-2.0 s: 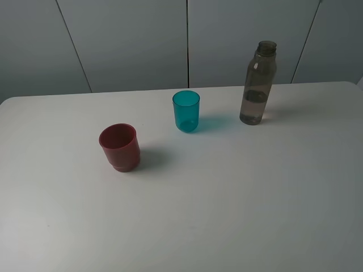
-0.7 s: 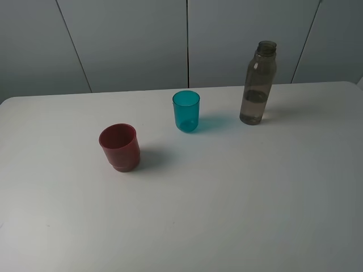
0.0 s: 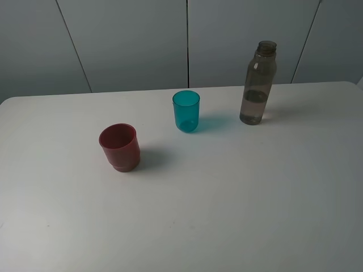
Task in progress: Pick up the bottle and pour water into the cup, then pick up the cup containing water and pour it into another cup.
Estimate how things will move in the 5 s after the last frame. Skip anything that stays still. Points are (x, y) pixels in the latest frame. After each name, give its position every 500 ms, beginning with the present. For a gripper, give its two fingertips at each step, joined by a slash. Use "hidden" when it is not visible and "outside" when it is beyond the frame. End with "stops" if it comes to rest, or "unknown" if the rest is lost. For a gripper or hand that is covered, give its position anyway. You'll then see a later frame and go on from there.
black robot gripper: outside outside outside outside (273, 92)/(285, 78) (263, 104)/(275, 90) (256, 121)/(271, 107) (249, 122)/(268, 110) (243, 116)/(266, 106) (238, 109)/(264, 100) (237, 101)/(265, 94)

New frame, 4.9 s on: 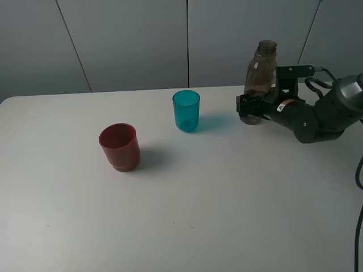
smoky transparent bottle: (259, 83) (259, 83) (259, 83) (259, 83) (259, 83) (259, 82) (251, 71) (237, 61) (223, 62) (222, 69) (224, 69)
black robot gripper: (237, 102)/(265, 94) (238, 98)/(268, 91) (237, 96)/(267, 90) (236, 92)/(267, 87) (235, 92)/(267, 87) (240, 91)/(265, 87) (233, 83)/(259, 78) (223, 77)/(247, 67) (216, 78)/(235, 61) (220, 84)/(234, 64) (223, 84)/(235, 63)

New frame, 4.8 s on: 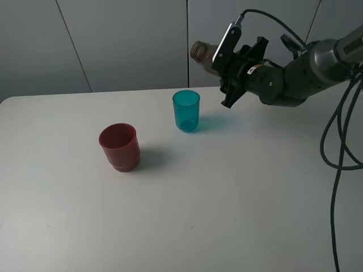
smoky transparent bottle: (223, 69) (225, 70) (227, 72) (229, 73) (229, 72) (229, 70) (228, 65) (228, 63) (228, 61) (226, 60) (222, 59)
black robot gripper: (222, 83)/(235, 63) (225, 86)/(235, 63) (228, 88)/(235, 62) (231, 88)/(233, 60) (233, 87)/(232, 58) (234, 84)/(230, 54) (234, 78)/(228, 49) (235, 75)/(227, 48) (235, 74)/(226, 47) (234, 71)/(223, 46) (231, 69)/(218, 45)

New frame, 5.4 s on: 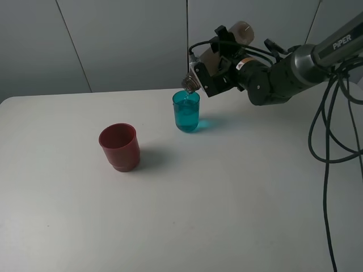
smoky transparent bottle: (218, 57) (217, 57) (216, 60) (213, 53) (248, 60) (262, 68) (269, 76) (271, 80) stops
black robot gripper: (229, 66)/(213, 44) (227, 66)/(212, 44) (225, 70)/(213, 45) (214, 70)/(226, 45) (233, 75)/(258, 67) (243, 79)/(268, 76) (250, 86)/(275, 83) (249, 89)/(278, 84) (250, 93)/(281, 87) (252, 111)/(283, 99) (235, 131)/(270, 112)

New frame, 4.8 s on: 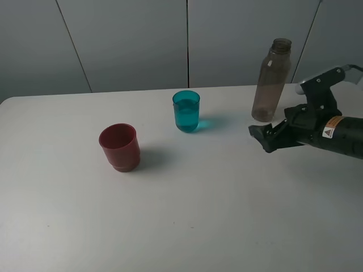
teal translucent cup: (186, 111) (186, 111) (186, 111) (186, 111) (186, 111) (186, 111) (186, 111) (186, 111) (186, 111) (184, 108) (180, 92)
black robot gripper: (250, 129)/(285, 111) (213, 133)/(246, 113) (187, 129)/(217, 111) (178, 125)/(208, 108) (171, 123)/(201, 106) (167, 122)/(196, 105) (164, 118)/(194, 102) (163, 116)/(194, 102) (164, 115)/(194, 103) (167, 110)/(192, 101) (162, 96)/(187, 86)

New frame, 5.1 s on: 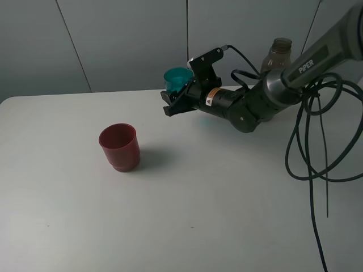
teal translucent cup: (179, 89) (148, 78) (134, 81) (128, 86) (125, 89) (124, 90) (124, 89) (124, 89) (123, 88) (123, 86) (122, 84)
black robot gripper: (161, 94)/(187, 83) (129, 87)/(153, 73) (118, 95)/(139, 75) (117, 101)/(132, 77) (118, 105)/(127, 76) (121, 106)/(122, 75) (123, 105)/(119, 74) (126, 104)/(116, 73) (128, 102)/(114, 72) (128, 99)/(113, 71) (128, 97)/(111, 69)

